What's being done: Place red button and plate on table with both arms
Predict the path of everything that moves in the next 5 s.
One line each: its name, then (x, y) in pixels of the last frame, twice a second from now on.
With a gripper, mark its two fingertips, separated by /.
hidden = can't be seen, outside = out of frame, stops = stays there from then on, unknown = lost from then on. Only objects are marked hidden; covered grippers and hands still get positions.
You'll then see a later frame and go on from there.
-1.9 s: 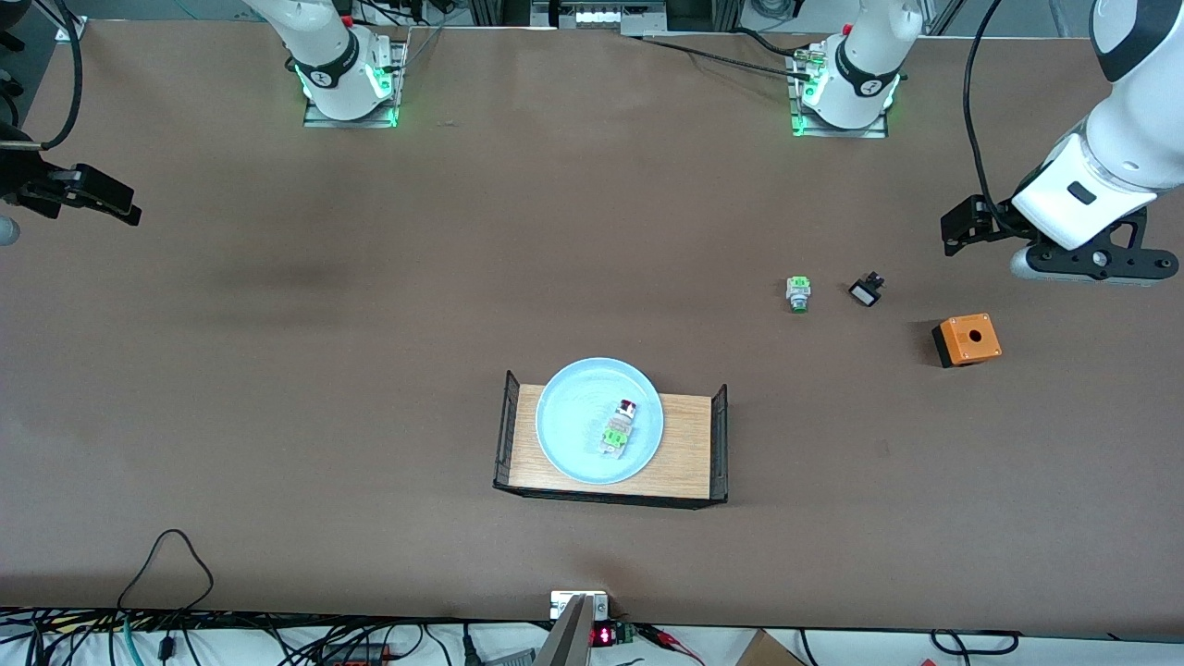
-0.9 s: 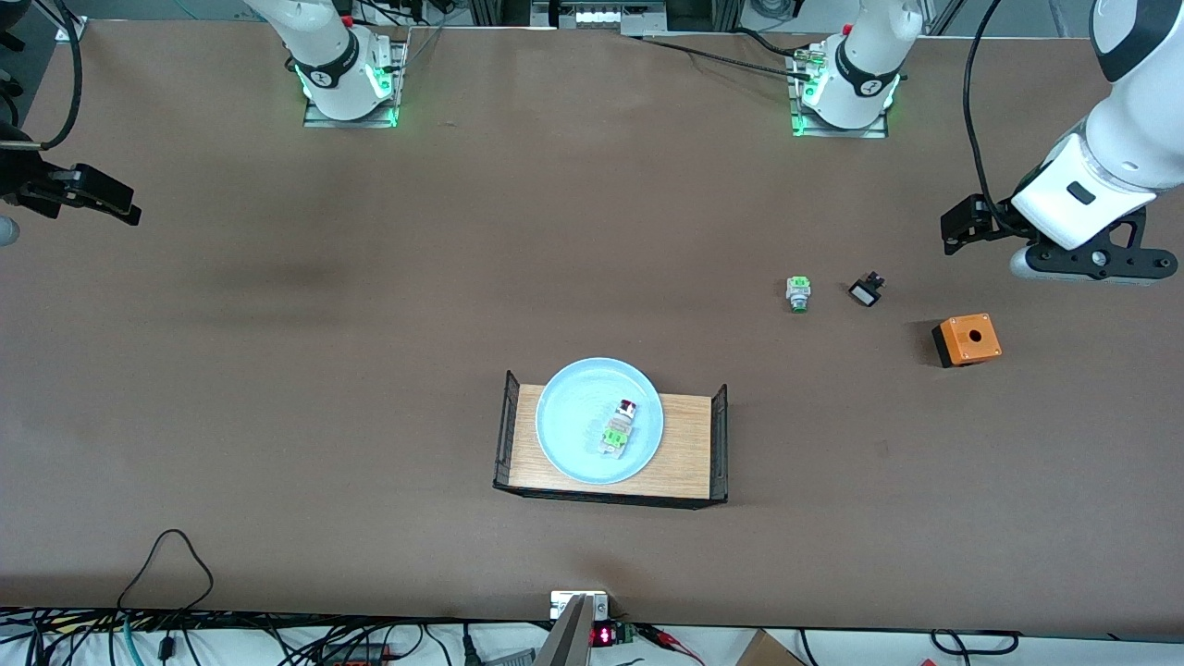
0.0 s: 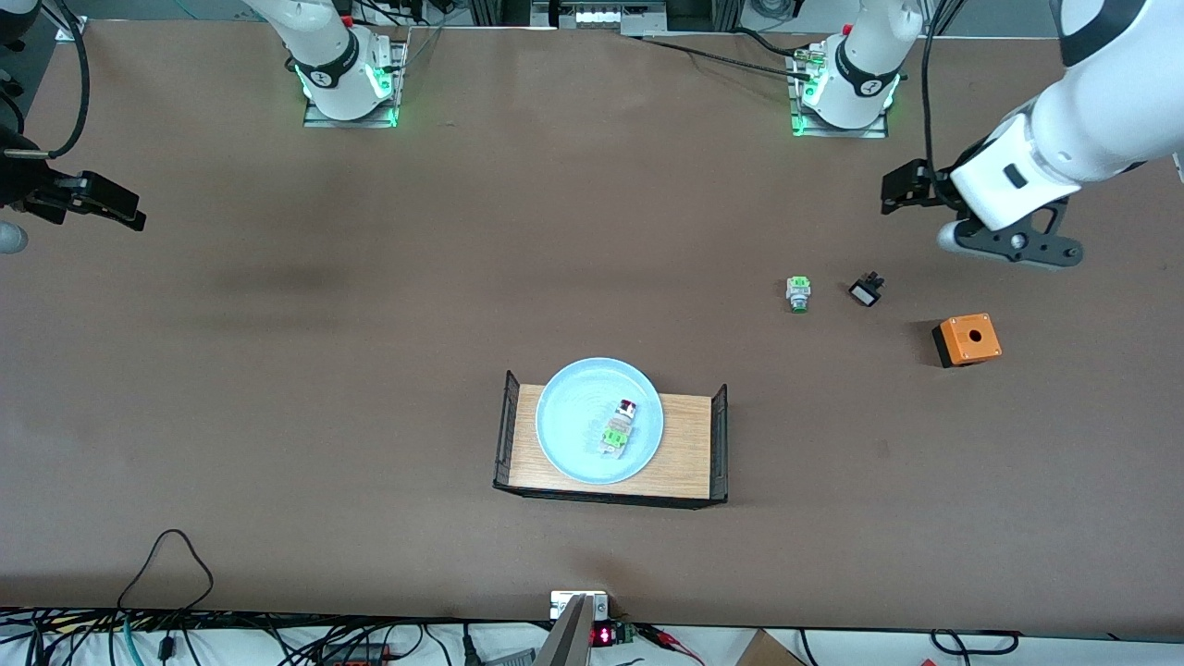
red button with white-green body: (618, 427) (618, 427) (618, 427) (618, 427) (618, 427) (618, 427) (618, 427) (632, 410) (653, 384) (732, 368) hidden
robot's left gripper: (887, 207)/(956, 220) (787, 247)/(851, 274) (668, 331)/(727, 365) (606, 396)/(665, 423) (575, 409)/(631, 433) (581, 414)/(636, 440) (591, 422)/(628, 440) (601, 430)/(624, 441) (630, 390)/(657, 401) (722, 356)/(752, 365) (810, 365)/(832, 384)
robot's right gripper: (65, 217)/(139, 224) (65, 215)/(139, 222) (64, 215)/(138, 221) (63, 215)/(137, 221) (64, 214)/(138, 221) (64, 214)/(138, 221) (63, 215)/(137, 221) (63, 215)/(137, 221) (62, 215)/(136, 222) (69, 216)/(143, 222) (162, 216)/(227, 229)

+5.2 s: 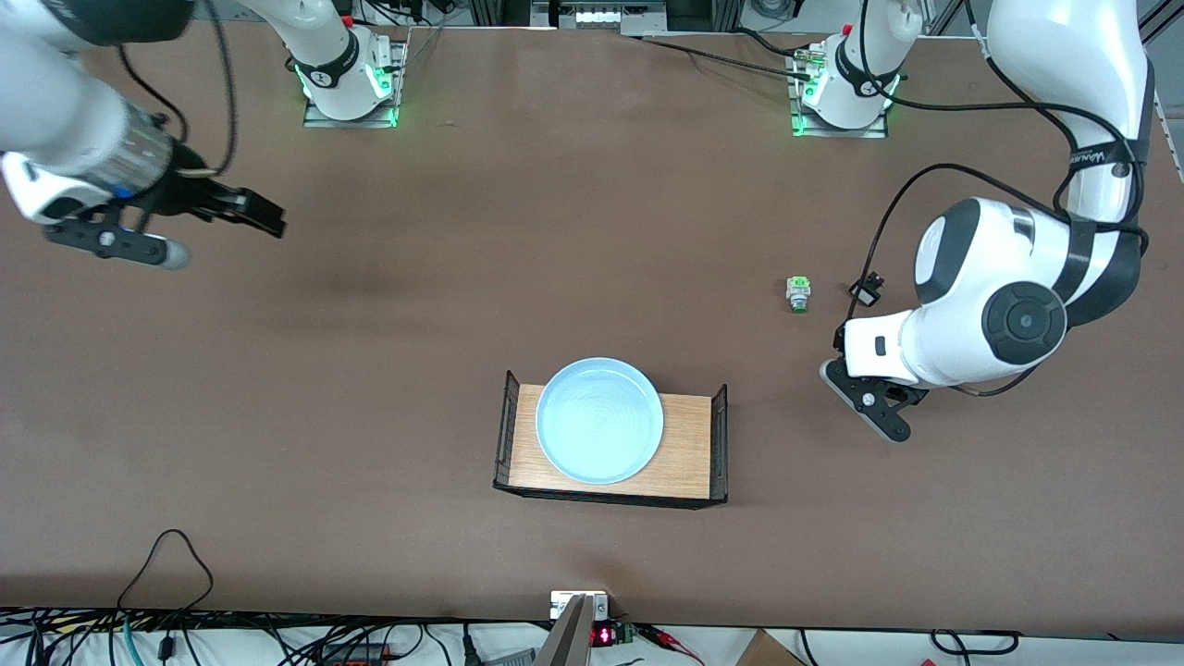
robot's left gripper: (840, 361)/(860, 380) (846, 372)/(863, 389) (851, 369)/(867, 386) (843, 364)/(860, 379) (835, 362)/(862, 386) (840, 346)/(882, 379) (857, 322)/(910, 346) (934, 299)/(1005, 311) (992, 294)/(1075, 296) (1003, 314)/(1084, 312) (1000, 261)/(1080, 258)
robot's right gripper: (211, 216)/(275, 231) (347, 225)/(402, 255) (436, 243)/(480, 279) (504, 270)/(541, 312) (532, 305)/(562, 349) (542, 327)/(567, 371) (547, 337)/(572, 380) (551, 348)/(575, 389) (556, 356)/(573, 386) (557, 358)/(572, 385) (565, 371)/(570, 380)

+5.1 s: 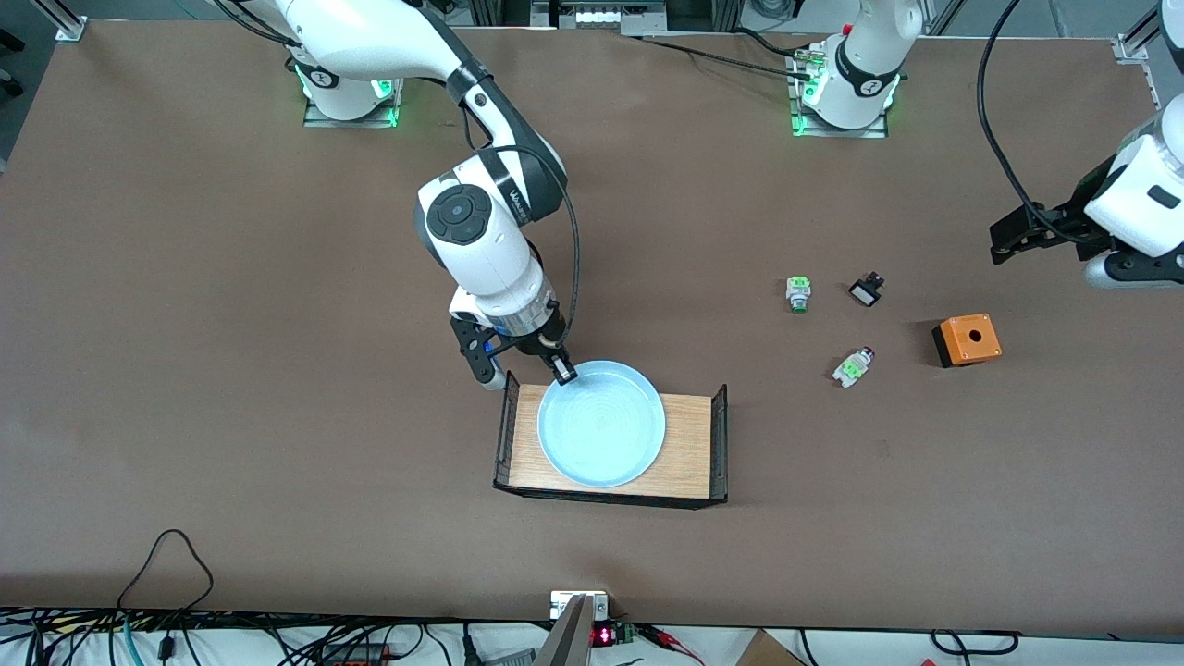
light blue plate: (601, 424) (600, 425) (611, 418) (619, 403) (599, 369) (522, 336) (429, 335) (370, 326) (333, 316) (316, 305) (315, 294)
robot's left gripper: (997, 257)/(1076, 254) (979, 271)/(1056, 271) (963, 266)/(1041, 268) (954, 262)/(1032, 265) (955, 255)/(1034, 258) (953, 244)/(1030, 245) (962, 244)/(1037, 245) stops
robot's right gripper: (566, 373)/(570, 379) (568, 375)/(569, 377) (570, 375)/(571, 376) (588, 361)/(589, 362) (567, 316)/(568, 317) (462, 286)/(464, 286) (366, 303)/(367, 304) (314, 306)/(316, 306) (260, 306)/(261, 306) (257, 298)/(259, 298) (259, 290)/(260, 290)

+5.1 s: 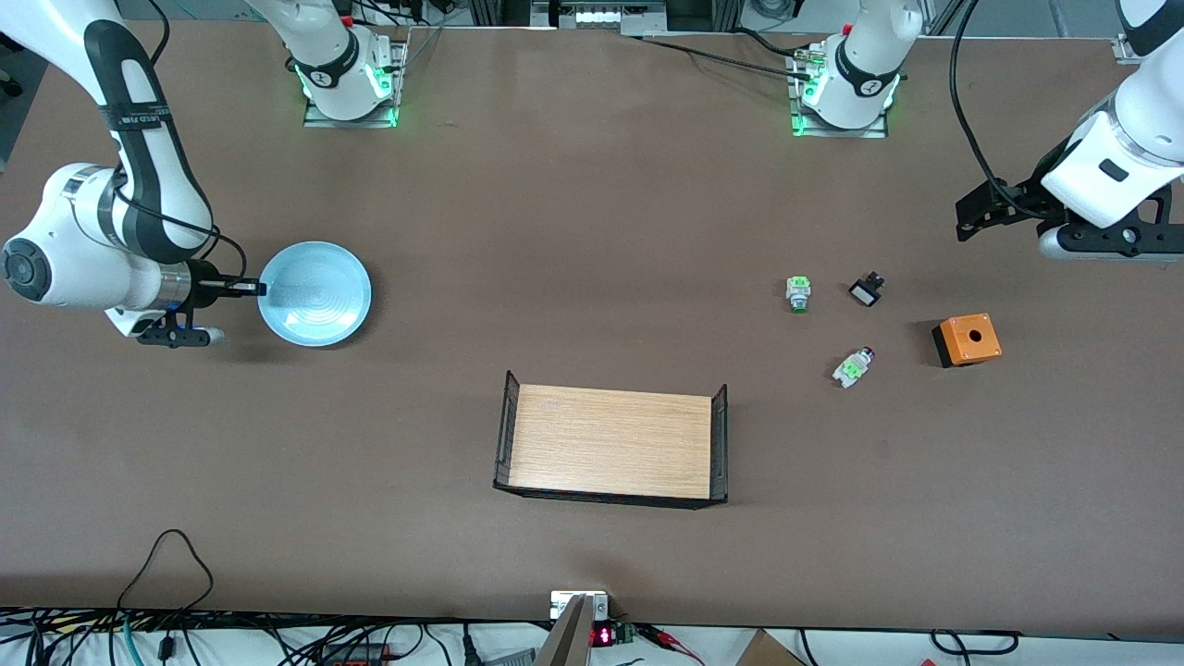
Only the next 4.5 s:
robot's right gripper: (259, 289)/(261, 289) (260, 290)/(261, 290) (259, 285)/(260, 285) (235, 285)/(264, 285) (244, 304)/(290, 306) (181, 290)/(239, 291) (128, 281)/(200, 283) (78, 266)/(152, 273) (82, 261)/(154, 268) (83, 256)/(155, 263)

